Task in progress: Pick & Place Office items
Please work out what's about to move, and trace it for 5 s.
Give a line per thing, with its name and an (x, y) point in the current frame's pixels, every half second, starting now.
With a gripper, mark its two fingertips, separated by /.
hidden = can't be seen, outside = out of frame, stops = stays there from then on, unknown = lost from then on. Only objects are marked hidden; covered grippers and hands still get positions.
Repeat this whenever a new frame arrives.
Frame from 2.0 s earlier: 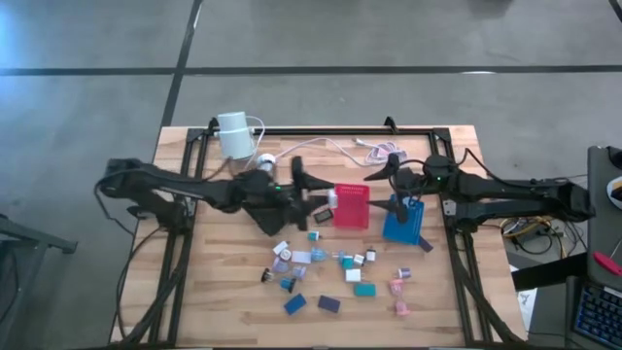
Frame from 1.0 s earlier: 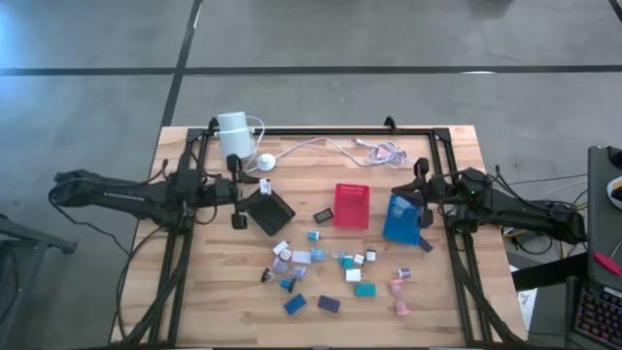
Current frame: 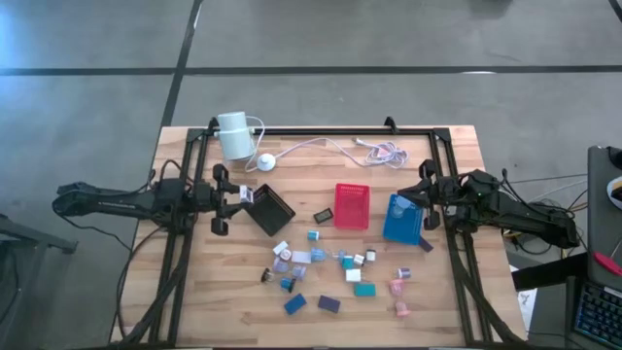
lavender rectangular stamp: (247, 194) (275, 167) (337, 182) (357, 202) (356, 201) (355, 203) (354, 203) stops
robot's left gripper: (251, 189)/(252, 200) (285, 163)/(287, 175) (342, 179)/(343, 190) (356, 199)/(355, 209) (352, 198)/(351, 207) (351, 199)/(349, 208) (350, 199)/(348, 207) (346, 200)/(345, 209) (348, 199)/(347, 210) (349, 183)/(346, 196) (308, 174)/(308, 175)

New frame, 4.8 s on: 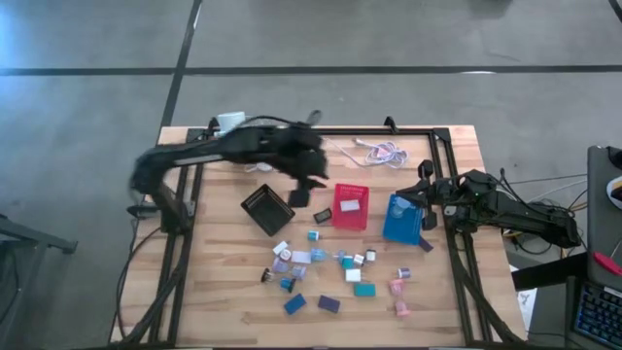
robot's left gripper: (325, 177)/(324, 184) (276, 164)/(276, 165) (250, 170)/(250, 170) (254, 180)/(254, 180) (254, 182)/(254, 183) (255, 184)/(255, 185) stops
robot's right gripper: (396, 193)/(396, 193) (395, 194)/(395, 193) (395, 192)/(395, 192) (395, 192)/(395, 191) (397, 190)/(397, 190) (397, 190)/(397, 190) (399, 188)/(399, 187) (392, 195)/(392, 194) (380, 217)/(380, 216) (379, 251)/(379, 239) (374, 259)/(374, 242)

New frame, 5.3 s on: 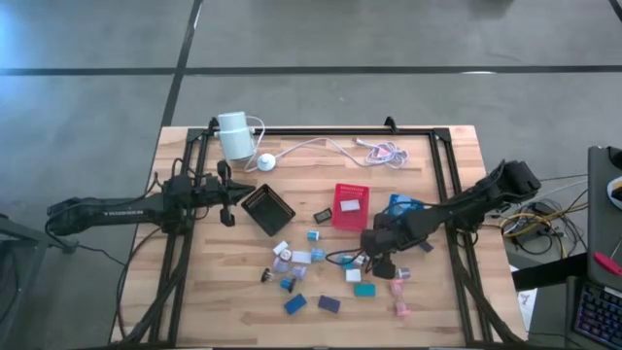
small white stamp: hidden hidden hidden hidden hidden hidden hidden (368, 219) (393, 203) (405, 201) (398, 197)
robot's right gripper: (371, 262)/(371, 243) (372, 265)/(372, 249) (372, 263)/(372, 251) (377, 268)/(376, 255) (379, 269)/(379, 252) (382, 264)/(381, 256) (357, 264)/(354, 256) (366, 218)/(364, 209) (388, 211)/(386, 203) (401, 206)/(400, 198) (394, 202)/(393, 195)

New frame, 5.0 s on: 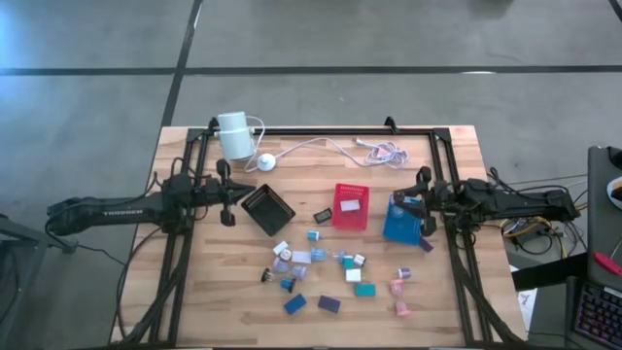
small white stamp: (398, 197) (398, 197) (397, 197) (386, 197) (368, 201) (350, 197) (338, 191) (334, 189) (334, 188) (333, 189) (328, 187)
robot's left gripper: (256, 188)/(256, 188) (255, 187)/(255, 187) (256, 191)/(256, 191) (265, 181)/(265, 185) (294, 189)/(294, 203) (325, 180)/(325, 190) (333, 180)/(334, 189) stops
robot's right gripper: (394, 202)/(393, 195) (393, 203)/(393, 195) (393, 201)/(393, 193) (381, 202)/(380, 194) (364, 208)/(362, 200) (347, 203)/(344, 195) (333, 198)/(331, 190) (331, 194)/(329, 186) (330, 191)/(328, 183) stops

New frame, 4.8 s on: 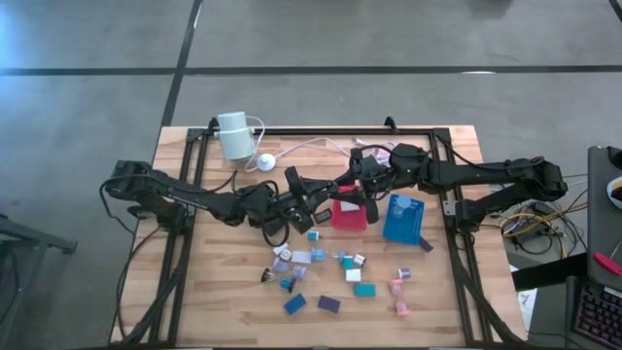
small white stamp: (332, 189) (321, 185) (290, 185) (268, 186) (257, 187) (247, 188) (241, 189) (249, 186) (258, 192) (267, 200) (274, 208)
robot's left gripper: (333, 186)/(334, 193) (326, 180)/(329, 189) (287, 178)/(289, 191) (272, 173)/(274, 185) (267, 191)/(268, 202) (249, 184)/(250, 195) (242, 185)/(244, 196) (248, 180)/(251, 190) (267, 193)/(269, 202) (273, 203)/(273, 212) (272, 205)/(272, 215)
robot's right gripper: (329, 193)/(328, 184) (336, 192)/(333, 177) (382, 198)/(379, 188) (396, 196)/(396, 196) (398, 201)/(398, 201) (398, 202)/(397, 201) (397, 202)/(397, 201) (397, 197)/(397, 197) stops

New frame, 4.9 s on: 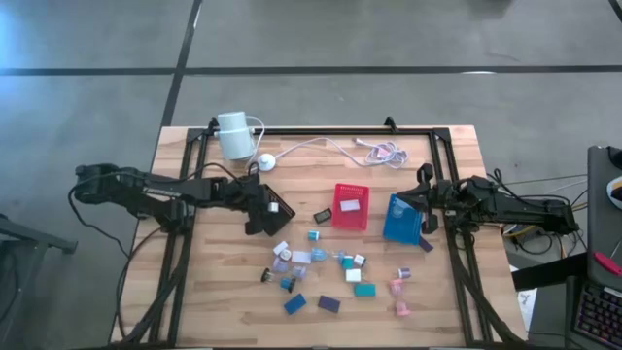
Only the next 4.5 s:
robot's left gripper: (272, 203)/(273, 213) (271, 207)/(271, 216) (271, 205)/(271, 218) (276, 196)/(276, 205) (259, 184)/(259, 184) (250, 180)/(250, 180) (251, 189)/(251, 189) (251, 185)/(251, 185) (251, 190)/(251, 190) (251, 190)/(251, 191)

